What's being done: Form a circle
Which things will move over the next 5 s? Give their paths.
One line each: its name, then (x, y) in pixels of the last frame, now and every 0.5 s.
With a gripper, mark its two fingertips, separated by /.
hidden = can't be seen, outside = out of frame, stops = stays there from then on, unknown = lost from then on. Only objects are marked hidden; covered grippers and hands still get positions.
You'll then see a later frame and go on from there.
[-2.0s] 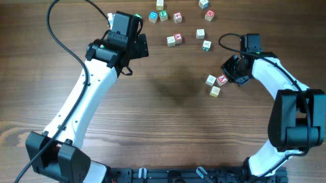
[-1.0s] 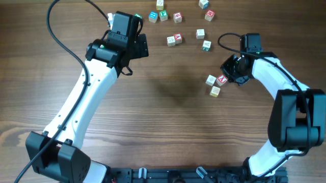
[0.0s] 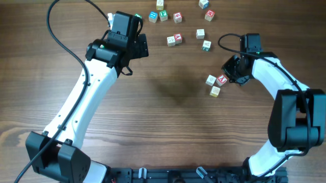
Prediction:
robot's right gripper: (228, 74)/(228, 74) (230, 78)/(230, 78) (229, 79)/(230, 79) (230, 79)/(230, 79) (231, 77)/(231, 77) (228, 77)/(229, 77) (227, 77)/(227, 77) (227, 77)/(227, 77) (228, 76)/(228, 76) (243, 88)/(243, 88) (208, 85)/(228, 96)

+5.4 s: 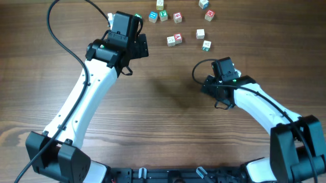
robot's right gripper: (207, 88)/(226, 97) (212, 93)/(221, 96) (212, 92)/(221, 94) (214, 91)/(221, 92) (215, 92)/(222, 92) (215, 91)/(221, 90) stops

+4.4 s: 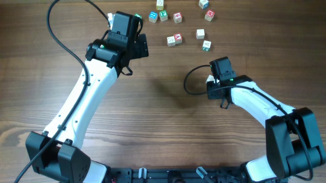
robot's right gripper: (213, 90)/(223, 89) (214, 90)/(222, 89) (213, 90)/(223, 89) (205, 95)/(227, 93) (204, 81)/(225, 84) (198, 71)/(203, 72) (202, 76)/(204, 77) (206, 78)/(207, 79) (205, 74)/(205, 74) (201, 77)/(202, 77) (205, 79)/(205, 79)

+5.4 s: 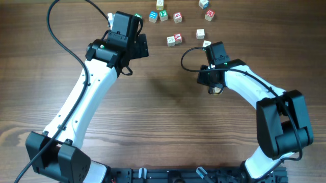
robot's right gripper: (205, 80)/(205, 80) (202, 71)/(202, 71) (210, 72)/(210, 73) (207, 73)/(208, 73) (207, 75)/(207, 75) (209, 76)/(209, 76) (209, 68)/(209, 68) (223, 76)/(223, 76) (216, 78)/(216, 78) (205, 92)/(205, 92) (211, 91)/(211, 91)

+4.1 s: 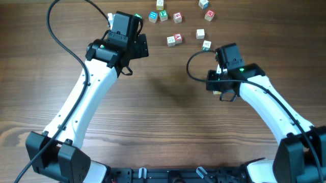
robot's right gripper: (213, 85)/(213, 85) (207, 92)/(207, 92) (211, 91)/(211, 91) (211, 89)/(211, 89) (213, 89)/(213, 89) (210, 90)/(210, 90) (189, 93)/(190, 93) (193, 98)/(193, 98) (220, 96)/(220, 96) (233, 86)/(233, 86) (224, 98)/(224, 98)

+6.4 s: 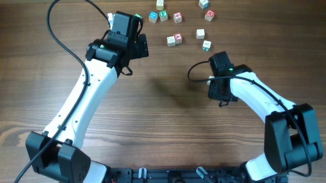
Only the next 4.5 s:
robot's right gripper: (221, 96)/(221, 96) (221, 99)/(221, 99) (222, 97)/(222, 97) (224, 106)/(225, 106) (221, 106)/(221, 106) (227, 93)/(227, 93) (234, 80)/(235, 80) (229, 71)/(229, 71) (220, 77)/(220, 77) (236, 54)/(236, 54)

